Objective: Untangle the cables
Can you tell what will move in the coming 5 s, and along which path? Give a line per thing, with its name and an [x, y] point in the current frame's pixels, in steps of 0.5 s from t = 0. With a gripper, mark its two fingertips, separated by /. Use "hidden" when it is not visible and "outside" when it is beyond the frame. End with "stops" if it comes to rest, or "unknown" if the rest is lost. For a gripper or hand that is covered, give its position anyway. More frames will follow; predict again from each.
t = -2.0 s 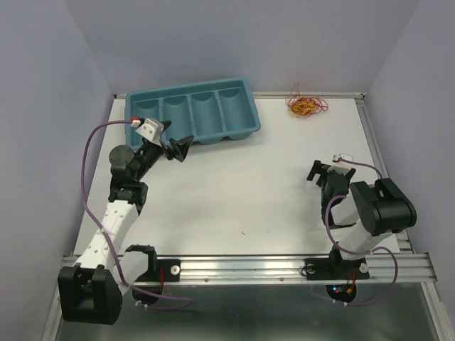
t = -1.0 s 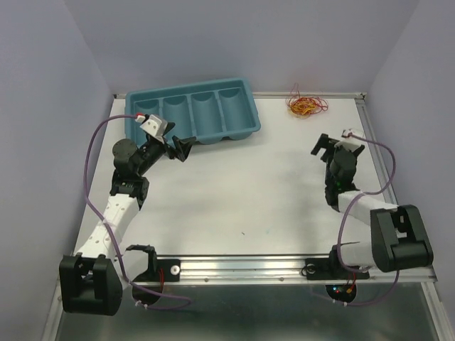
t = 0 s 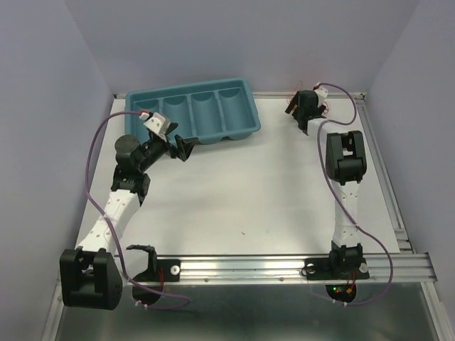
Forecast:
tangled bundle of red and yellow wires: [306, 105] [303, 111] [293, 142] [285, 158] [280, 166] [278, 164] [284, 158] [279, 160] [262, 164] [261, 172] [255, 172]
thick red cable: [307, 105] [303, 111] [294, 142] [286, 158] [280, 166] [278, 164] [283, 158] [278, 157] [262, 158] [259, 164] [254, 164]
thin orange wire: hidden [301, 113] [292, 140] [284, 158] [278, 165] [277, 163] [283, 157] [278, 158] [261, 161] [259, 167] [253, 167]
robot's left gripper: [178, 124]/[197, 138] [180, 125]/[199, 139] [198, 128]/[216, 144] [255, 137]/[267, 157] [256, 145]/[269, 164] [268, 158]/[271, 163] [265, 147]/[265, 147] [258, 148]/[258, 148] [258, 145]/[258, 145] [256, 147]/[256, 147] [252, 145]/[252, 145]
robot's right gripper: [294, 109]/[309, 117] [306, 116]/[306, 116] [299, 125]/[299, 125] [288, 149]/[288, 149] [278, 156]/[278, 156] [271, 157]/[271, 157] [327, 148]/[327, 148] [338, 139]/[354, 143] [280, 154]/[300, 155] [268, 156]/[283, 153] [250, 172]/[266, 166]

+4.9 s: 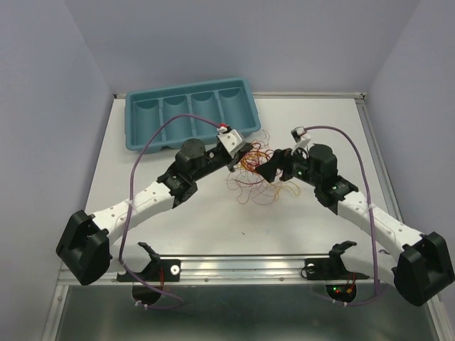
tangled bundle of red and yellow wires: [259, 170] [240, 178] [222, 186] [212, 192] [214, 197] [217, 202] [221, 189] [247, 169] [271, 166] stops
thick red cable: [257, 163] [242, 168] [228, 173] [221, 177] [223, 183] [225, 188] [223, 172] [225, 154] [200, 151] [202, 160] [210, 172]
thin orange wire: [256, 166] [240, 172] [224, 178] [215, 184] [217, 189] [219, 195] [222, 179] [236, 160] [234, 155] [234, 159] [237, 161]
robot's left gripper: [253, 146]/[253, 146] [253, 149]/[253, 149] [204, 133]/[204, 133] [230, 143]/[230, 143] [234, 152]/[234, 152] [237, 154]/[237, 154] [215, 141]/[215, 141] [183, 138]/[183, 138] [159, 127]/[159, 127] [177, 130]/[177, 130] [192, 142]/[192, 142]
robot's right gripper: [255, 168]/[270, 163] [254, 158]/[274, 159] [288, 148]/[306, 159] [248, 174]/[259, 162] [239, 179]/[250, 168] [220, 195]/[228, 180] [225, 180]/[227, 179] [270, 152]/[270, 152] [300, 153]/[314, 167] [296, 147]/[315, 158] [245, 173]/[264, 166]

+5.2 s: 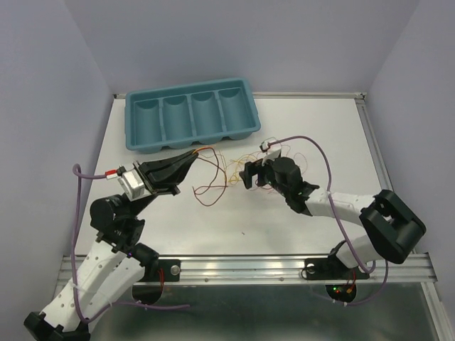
thick red cable: [211, 178] [215, 186] [218, 178] [223, 165] [236, 192] [244, 211] [244, 211] [244, 211] [245, 210] [249, 201] [243, 175]
thin orange wire: [237, 163] [237, 165] [241, 162] [251, 159] [257, 164] stops
robot's left gripper: [198, 150]/[198, 150] [202, 163]/[202, 163] [180, 149]/[180, 149] [182, 141]/[182, 141] [215, 144]/[219, 151] [252, 161]/[257, 185] [247, 198]/[249, 215] [246, 204]/[248, 218] [248, 213]/[249, 220] [249, 211]/[249, 211] [240, 141]/[240, 141]
robot's right gripper: [240, 171]/[260, 163] [246, 160]/[255, 155] [284, 145]/[284, 145] [311, 147]/[311, 147] [321, 147]/[321, 147] [326, 145]/[326, 145] [328, 146]/[328, 146] [329, 147]/[329, 147] [329, 147]/[329, 147] [329, 149]/[329, 149] [331, 151]/[331, 151]

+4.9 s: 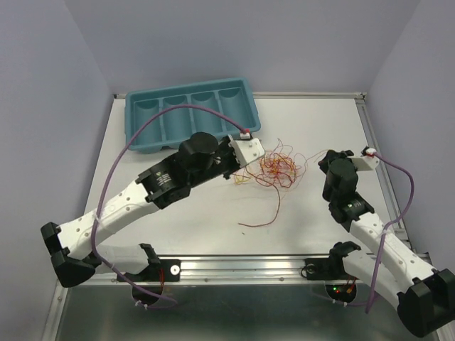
tangled bundle of red and yellow wires: [272, 168] [265, 165] [263, 165] [262, 166] [260, 165] stops
thick red cable: [249, 186] [204, 112] [144, 99] [129, 93] [138, 90] [164, 100] [164, 98] [134, 84] [120, 83] [124, 87] [116, 60]
thin orange wire: [257, 166] [249, 151] [217, 153] [207, 167] [178, 157] [175, 173] [177, 180] stops
robot's left gripper: [246, 152]/[246, 152] [162, 63]/[162, 63] [80, 21]/[80, 21] [73, 7]/[73, 7] [121, 28]/[121, 28] [145, 38]/[145, 38] [157, 41]/[157, 41] [123, 23]/[123, 23] [105, 32]/[105, 32] [102, 33]/[102, 33] outside
robot's right gripper: [332, 150]/[332, 150] [328, 154]/[328, 154] [327, 155]/[327, 155] [316, 156]/[317, 156] [267, 157]/[283, 153] [231, 192]/[242, 176] [219, 182]/[232, 164] [230, 176]/[246, 161] [234, 175]/[249, 161] stops

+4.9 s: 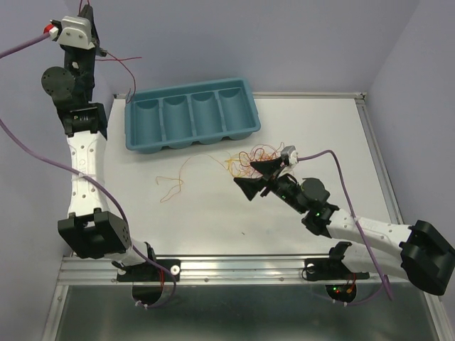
thick red cable: [113, 56] [124, 70] [138, 101] [144, 116] [146, 120] [148, 123] stops
robot's left gripper: [88, 6]/[88, 6] [97, 0]/[97, 0] [119, 60]/[119, 60] [126, 83]/[126, 83] [138, 93]/[138, 93] [147, 103]/[147, 103] [154, 119]/[154, 119] [144, 115]/[156, 116] [151, 105]/[171, 117] [197, 130]/[207, 150] [208, 139]/[214, 158]

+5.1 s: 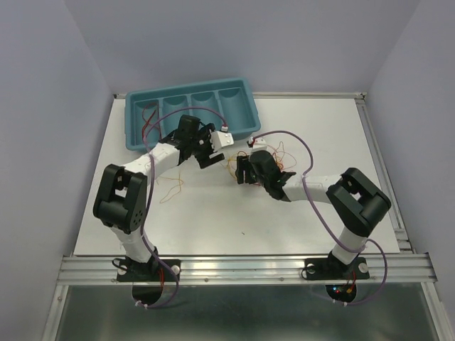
thin orange wire: [178, 180] [178, 180] [182, 173] [176, 136] [172, 107] [177, 105] [190, 99] [210, 103] hidden hidden hidden
robot's left gripper: [210, 141]/[215, 160] [211, 154]/[211, 156] [206, 135]/[206, 135] [194, 96]/[194, 96] [164, 40]/[164, 40] [169, 46]/[169, 46] [171, 35]/[171, 35] [190, 47]/[190, 47] [189, 79]/[189, 79] [204, 98]/[204, 98] [212, 119]/[212, 119]
robot's right gripper: [236, 172]/[250, 169] [238, 170]/[250, 167] [244, 164]/[256, 163] [246, 163]/[258, 162] stops

